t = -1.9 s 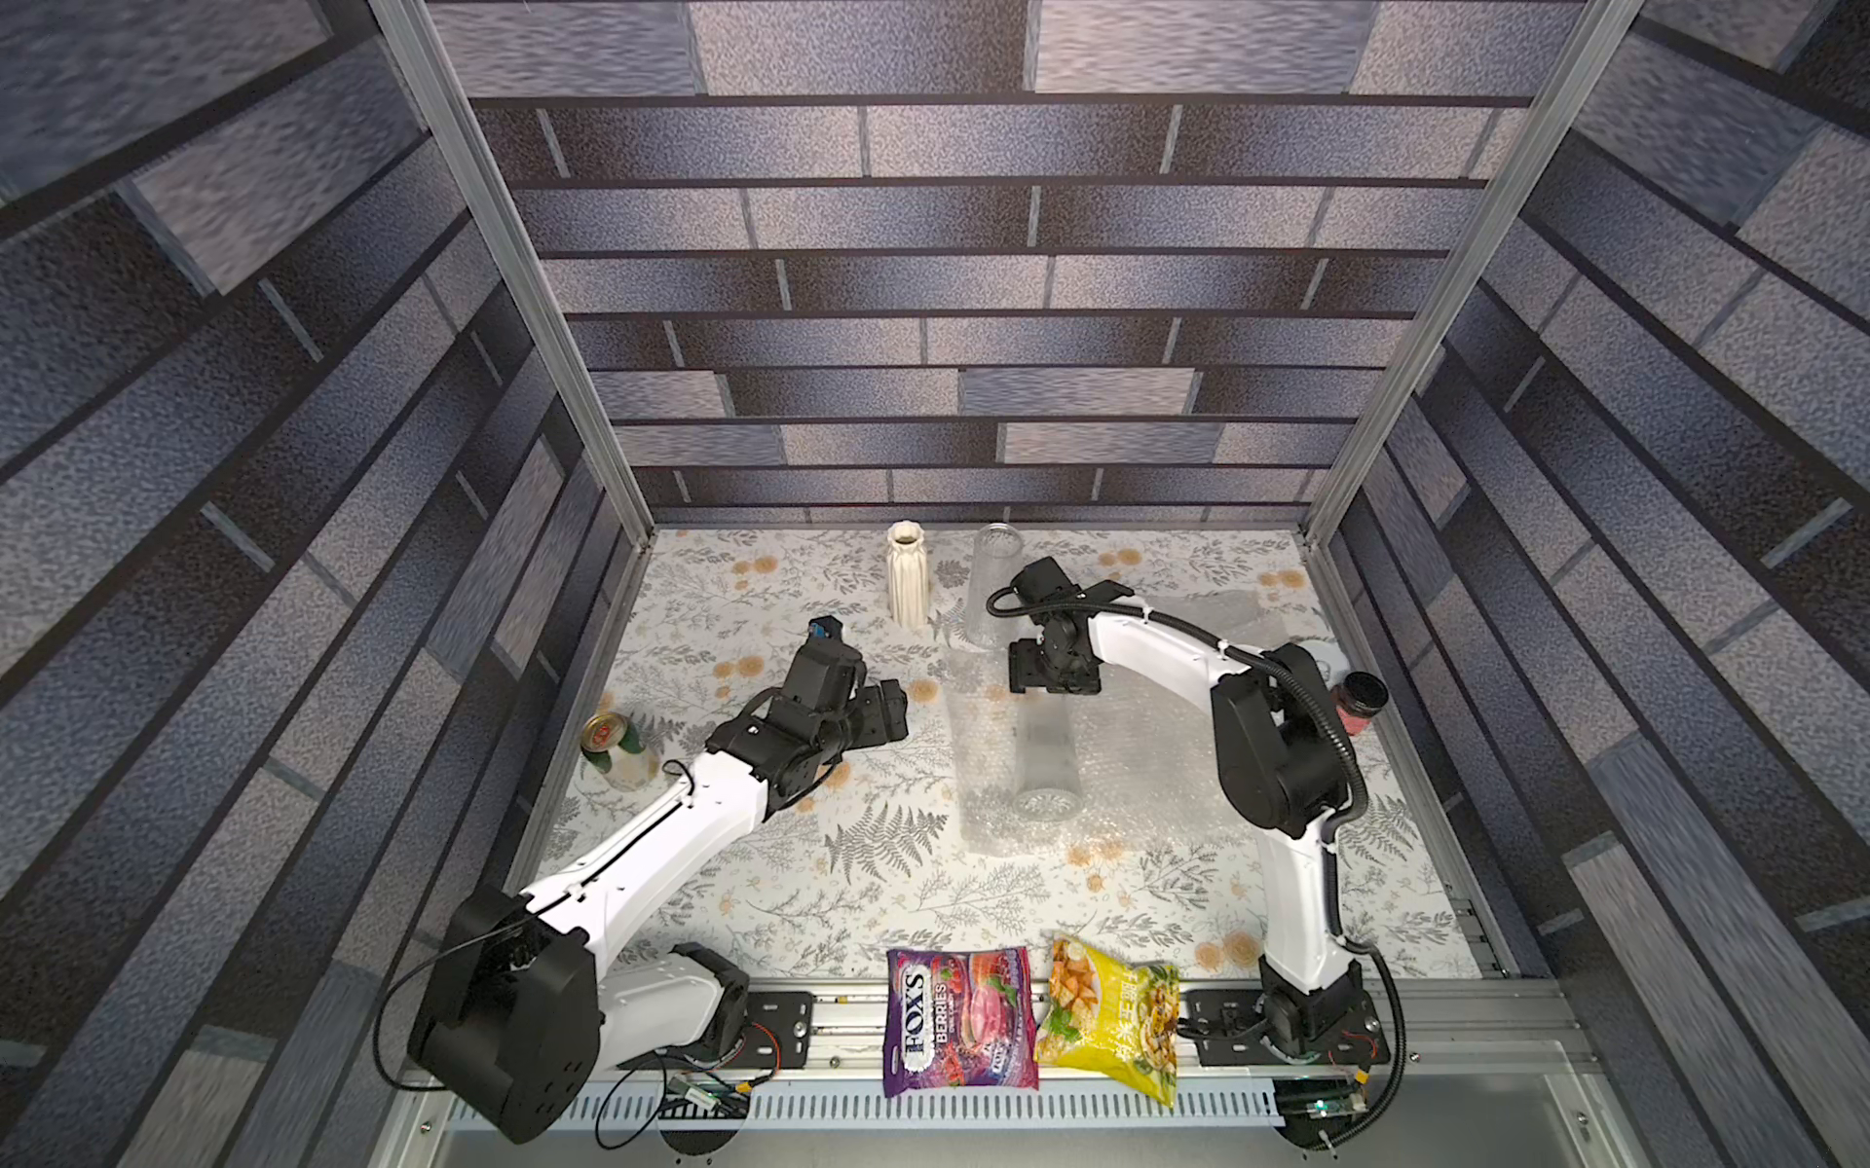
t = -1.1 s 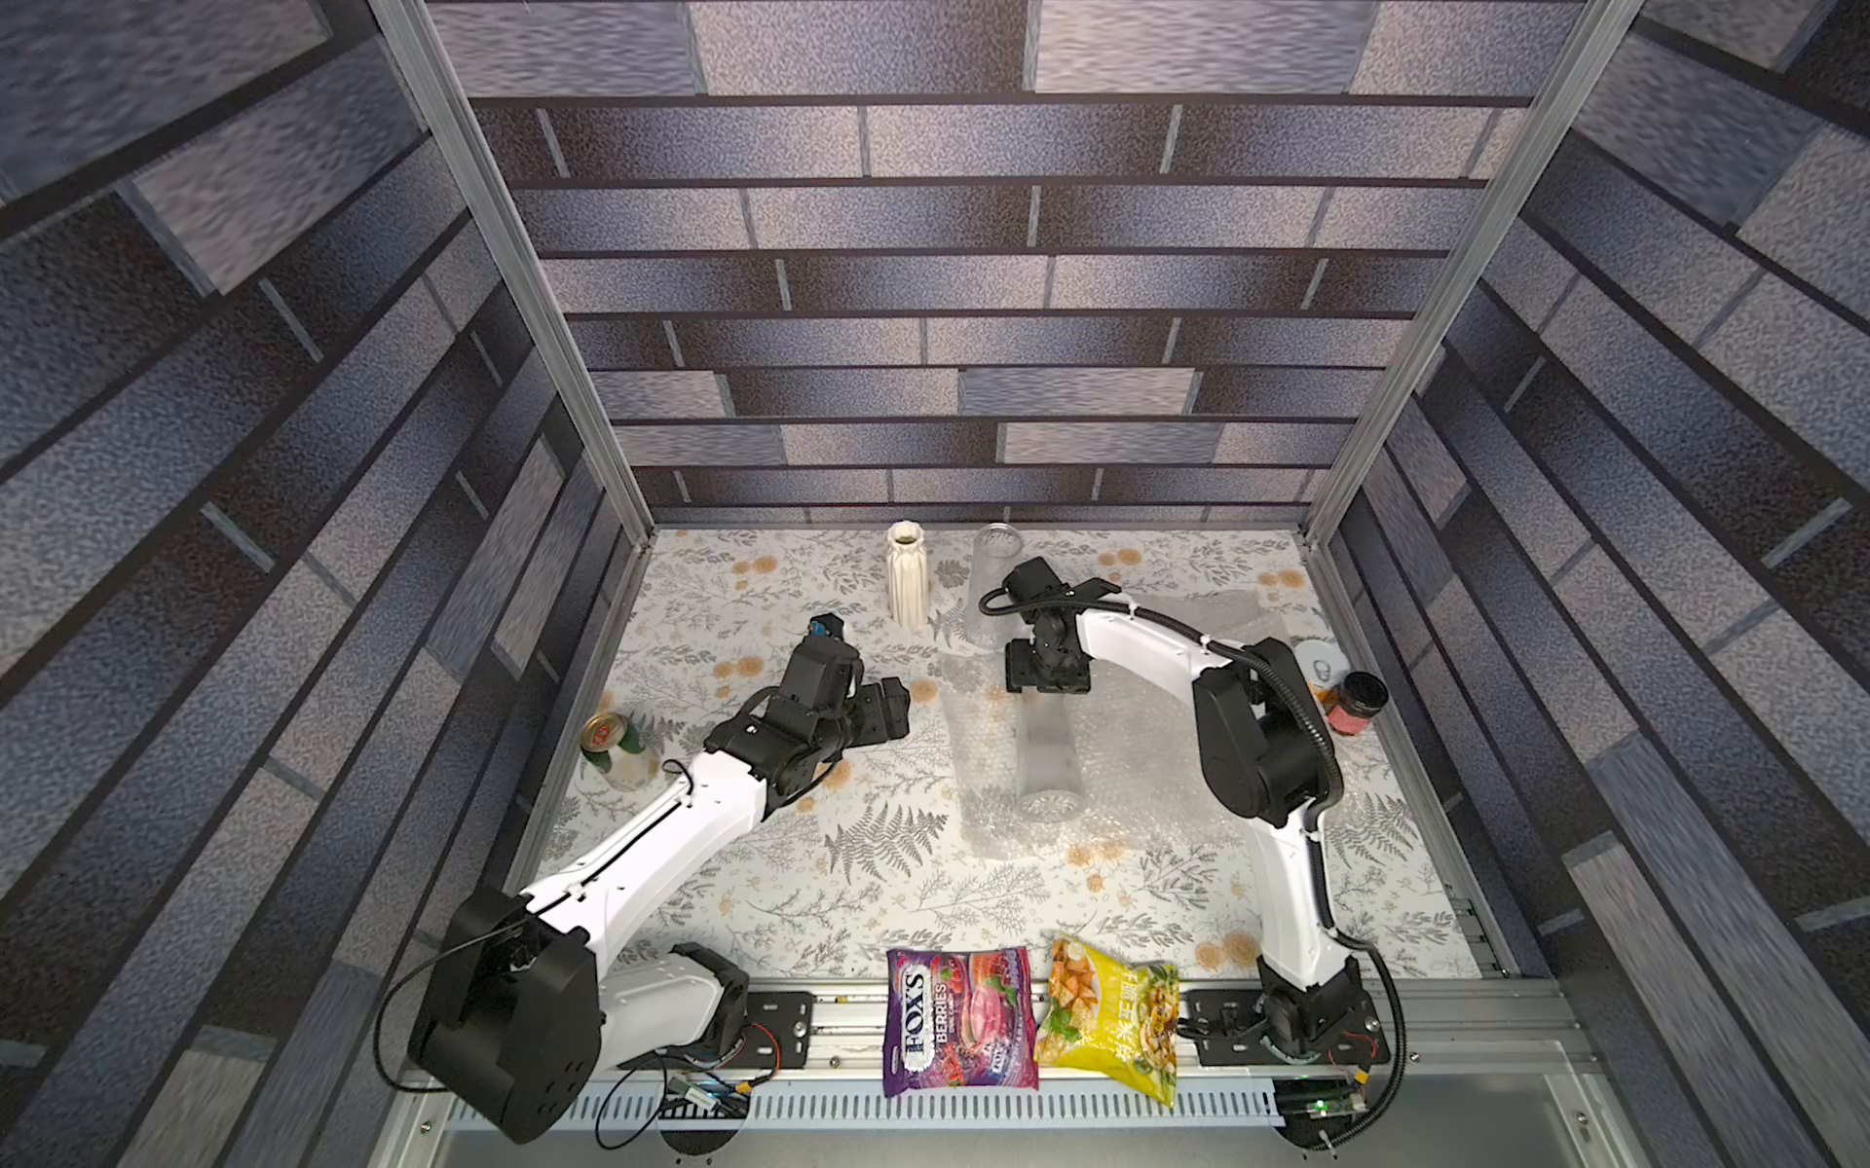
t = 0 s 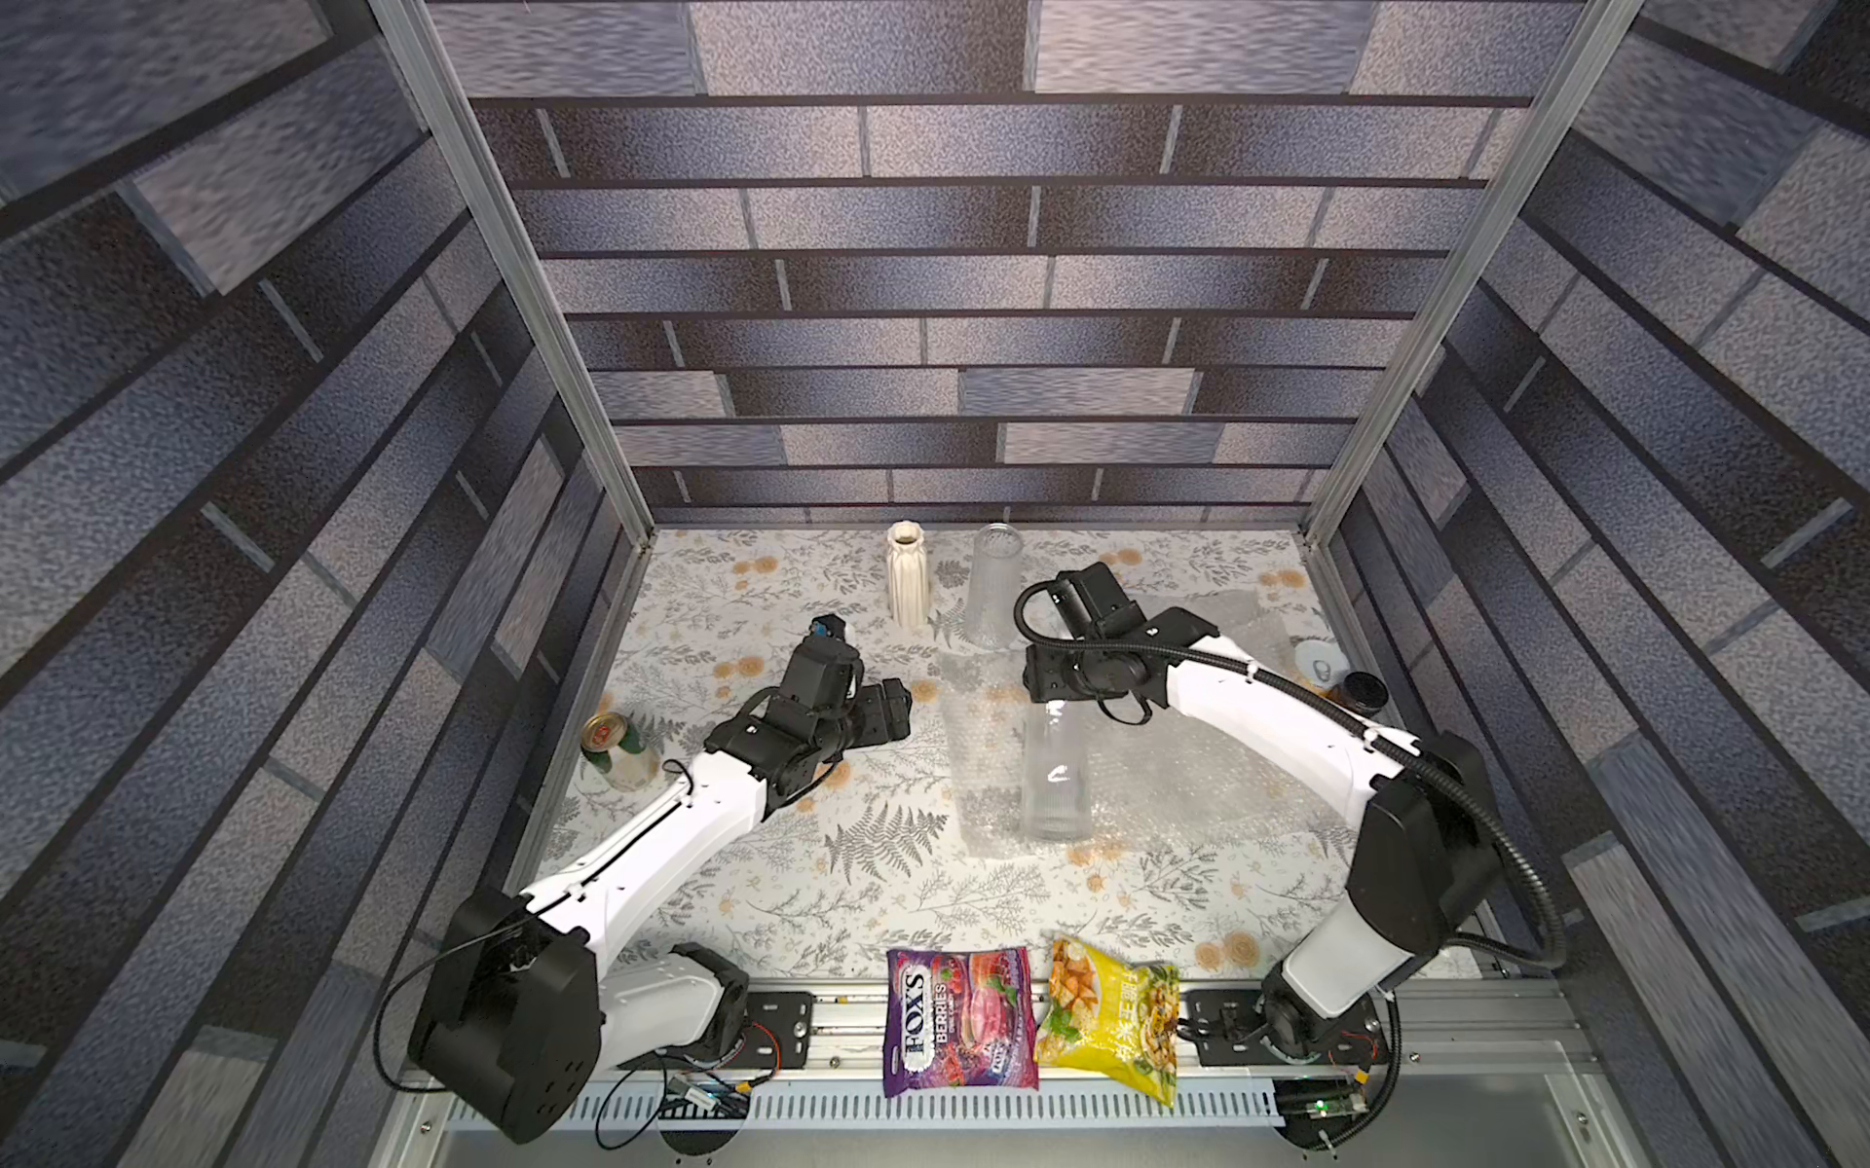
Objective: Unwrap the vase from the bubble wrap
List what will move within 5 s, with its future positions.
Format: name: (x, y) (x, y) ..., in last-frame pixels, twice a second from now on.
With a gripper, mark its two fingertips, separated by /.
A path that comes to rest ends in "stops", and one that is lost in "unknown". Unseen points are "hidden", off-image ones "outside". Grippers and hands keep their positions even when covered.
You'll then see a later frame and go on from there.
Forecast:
clear glass vase: (1055, 768) (1046, 772) (1037, 777) (1015, 758) (1005, 753) (962, 714) (919, 676) (886, 646) (893, 649) stops
robot's left gripper: (849, 709)/(909, 699) (852, 715)/(911, 706) (851, 718)/(910, 706) (850, 725)/(909, 712) (832, 718)/(890, 700) (793, 725)/(847, 697) (785, 724)/(838, 694) (777, 724)/(829, 691) stops
robot's right gripper: (1026, 679)/(1073, 676) (1033, 712)/(1079, 706) (1025, 704)/(1071, 695) (1009, 704)/(1055, 688) (988, 709)/(1034, 687) (935, 647)/(979, 621) (865, 607)/(904, 576) (850, 617)/(884, 583) (857, 620)/(891, 586) (870, 623)/(906, 590) (867, 629)/(903, 597)

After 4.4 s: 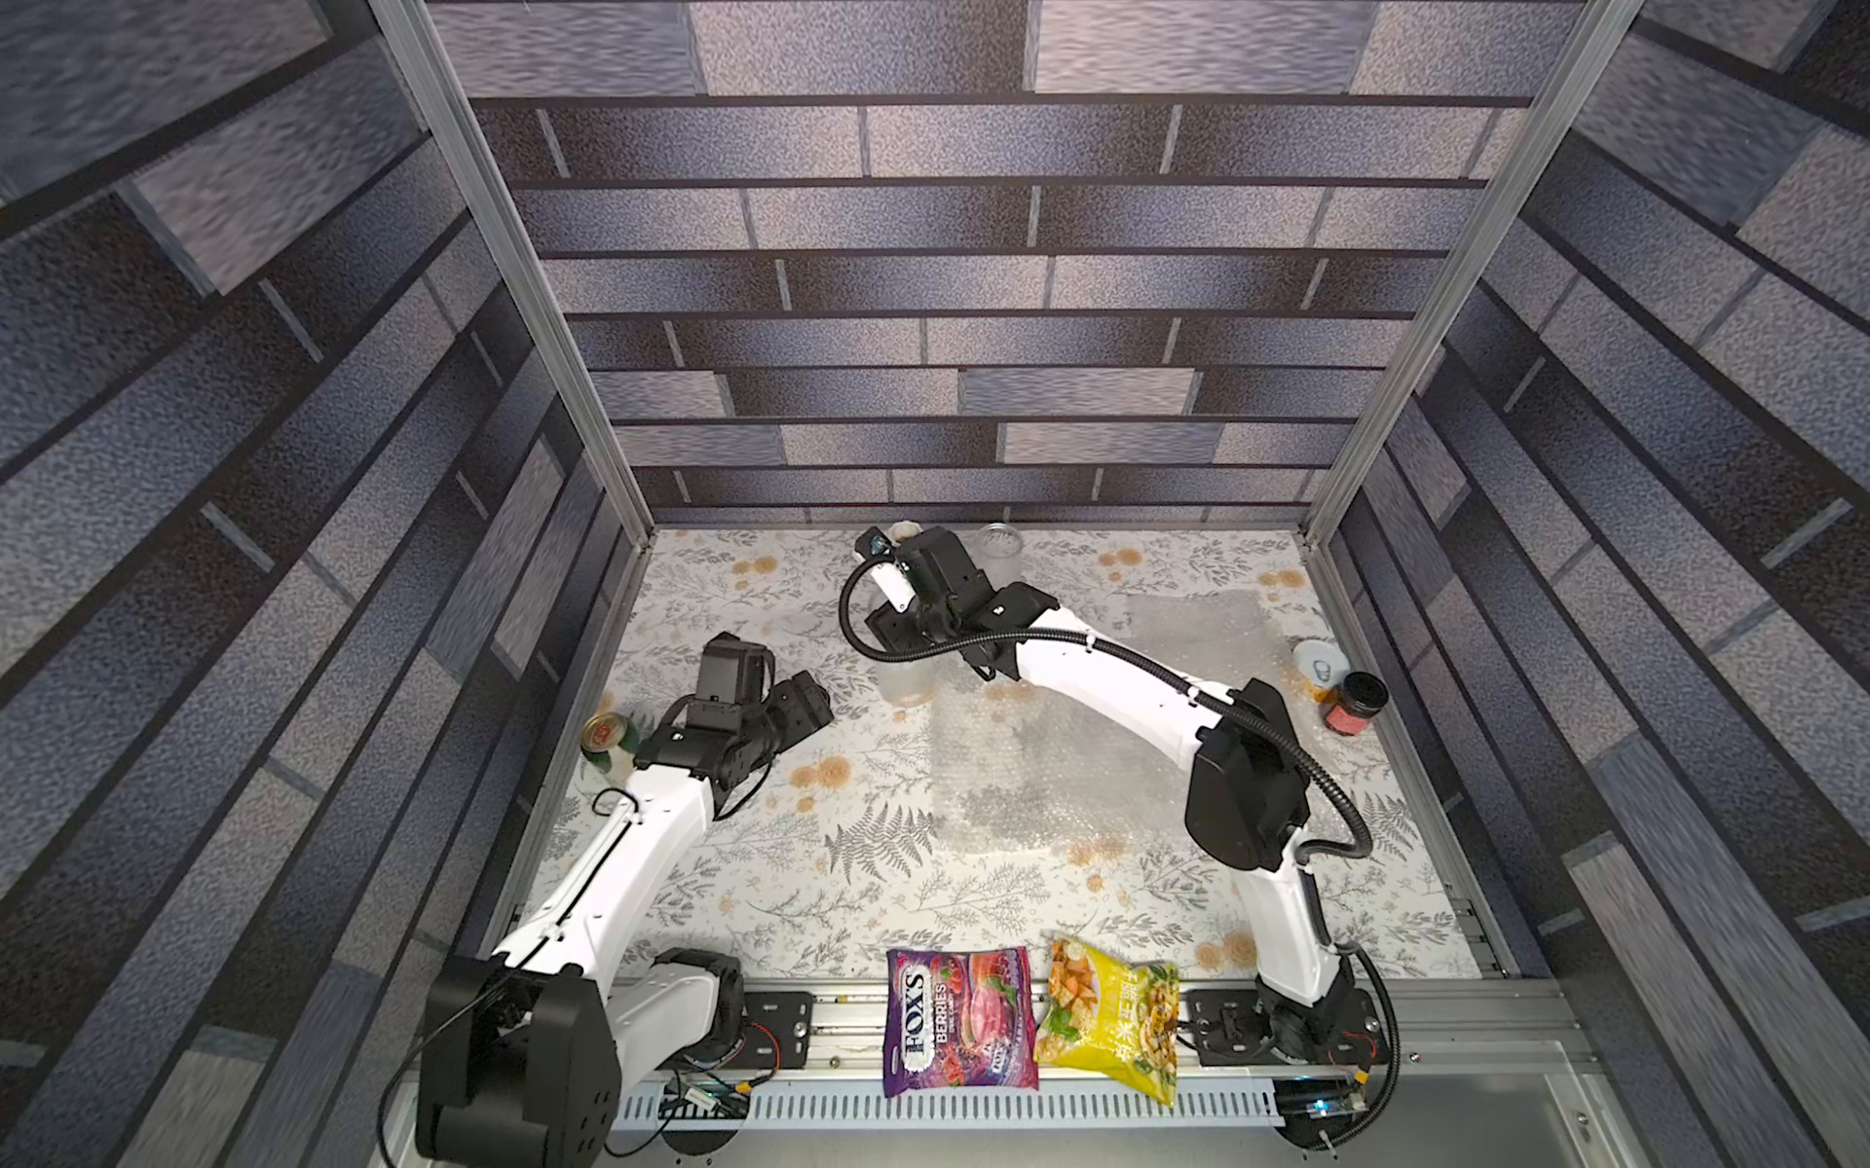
robot's left gripper: (774, 729)/(826, 696) (772, 734)/(825, 700) (772, 735)/(824, 702) (771, 737)/(824, 703) (769, 737)/(822, 703) (764, 734)/(817, 701) (747, 715)/(806, 686) (710, 666)/(785, 644) (665, 734)/(736, 706) (701, 694)/(771, 680) (705, 691)/(774, 678)
robot's right gripper: (870, 623)/(906, 590) (867, 629)/(902, 596) (863, 633)/(899, 602) (862, 635)/(900, 602) (862, 644)/(908, 604) (896, 583)/(958, 537) (1106, 599)/(1186, 583) (1220, 656)/(1305, 671) (1217, 644)/(1300, 660) (1202, 673)/(1277, 681) (1200, 670)/(1272, 679)

